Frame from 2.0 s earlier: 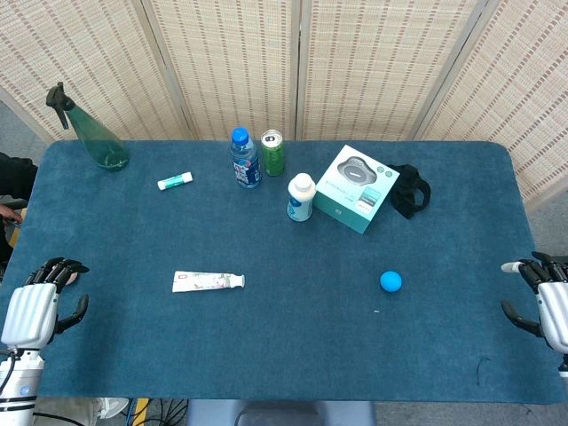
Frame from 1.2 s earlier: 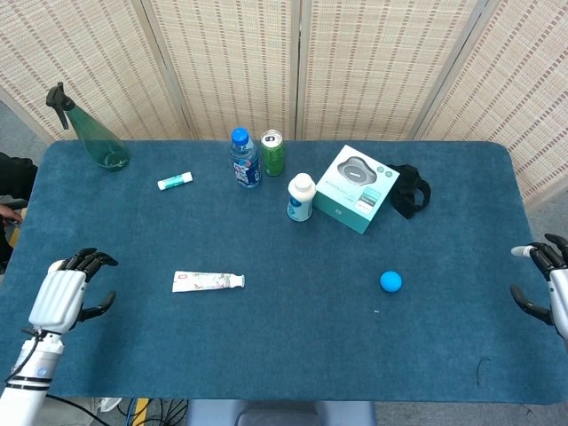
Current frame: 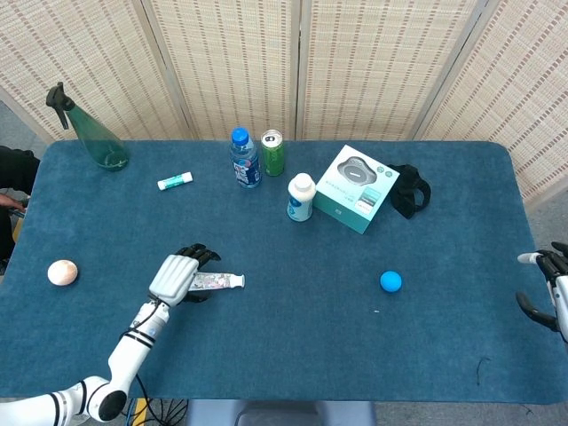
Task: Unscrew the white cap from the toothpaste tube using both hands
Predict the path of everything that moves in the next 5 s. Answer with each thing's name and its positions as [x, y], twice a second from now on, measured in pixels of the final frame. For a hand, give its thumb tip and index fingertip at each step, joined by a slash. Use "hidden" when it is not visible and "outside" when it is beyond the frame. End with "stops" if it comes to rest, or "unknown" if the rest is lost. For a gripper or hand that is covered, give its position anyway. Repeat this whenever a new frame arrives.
white toothpaste tube: [207, 281] [207, 281] [207, 281] [204, 277] [203, 276] [202, 275] [200, 274] [200, 266] [208, 259] [222, 265] [234, 273]
left robot hand: [207, 298]/[220, 259] [218, 297]/[228, 262] [214, 294]/[223, 259] [202, 288]/[209, 260] [208, 287]/[214, 264] [208, 284]/[213, 267] [205, 282]/[210, 267] [204, 273]/[207, 258] [211, 265]/[213, 250] [223, 269]/[225, 255] [234, 278]/[236, 264]
right robot hand: [517, 293]/[518, 258] [522, 296]/[524, 262] [523, 296]/[524, 261] [523, 296]/[524, 261] [527, 299]/[529, 263] [528, 299]/[530, 264] [523, 297]/[525, 262] [488, 288]/[484, 254] [408, 280]/[393, 249] [338, 278]/[314, 253] [294, 277]/[269, 258]

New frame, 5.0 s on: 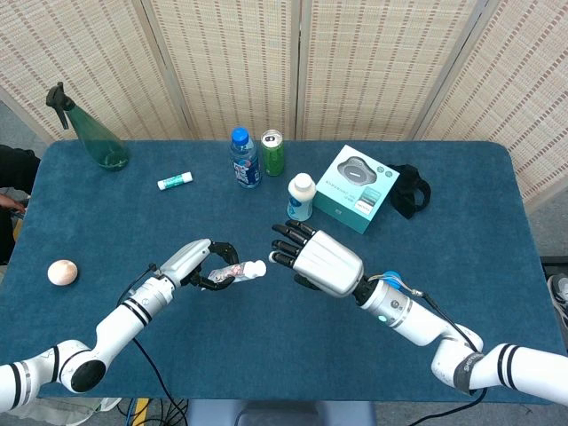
white toothpaste tube: [233, 273] [235, 275] [237, 276] [237, 276] [238, 275] [238, 274] [237, 270] [231, 264] [228, 261] [219, 265] [209, 269]
left robot hand: [233, 278]/[236, 264] [236, 279]/[239, 264] [239, 279]/[241, 265] [239, 279]/[241, 266] [238, 279]/[240, 266] [238, 277]/[239, 264] [236, 274]/[237, 260] [229, 267]/[231, 254] [226, 265]/[227, 251] [218, 268]/[220, 256] [210, 272]/[213, 260]
right robot hand: [296, 277]/[270, 257] [275, 280]/[250, 262] [269, 277]/[246, 259] [267, 277]/[244, 260] [264, 276]/[243, 260] [262, 273]/[242, 257] [261, 269]/[244, 254] [265, 268]/[251, 254] [272, 270]/[257, 255] [303, 255]/[289, 241] [352, 240]/[343, 224]

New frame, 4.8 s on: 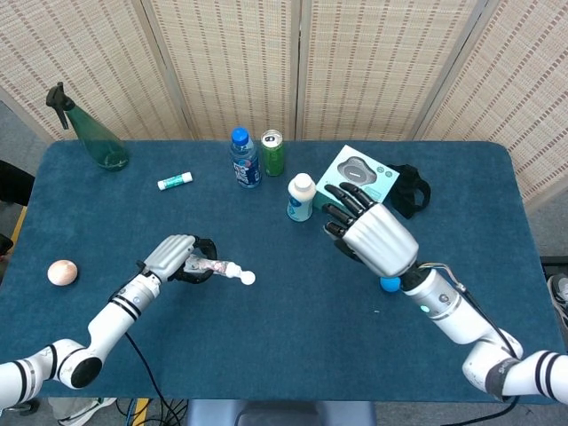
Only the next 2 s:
white toothpaste tube: [211, 267] [205, 271] [201, 285] stops
left robot hand: [212, 271]/[215, 259] [208, 275]/[209, 262] [194, 270]/[209, 245] [140, 273]/[146, 244] [96, 276]/[96, 243]
right robot hand: [335, 241]/[325, 227] [376, 238]/[369, 220] [405, 232]/[400, 212] [456, 254]/[453, 220] [497, 272]/[494, 226]

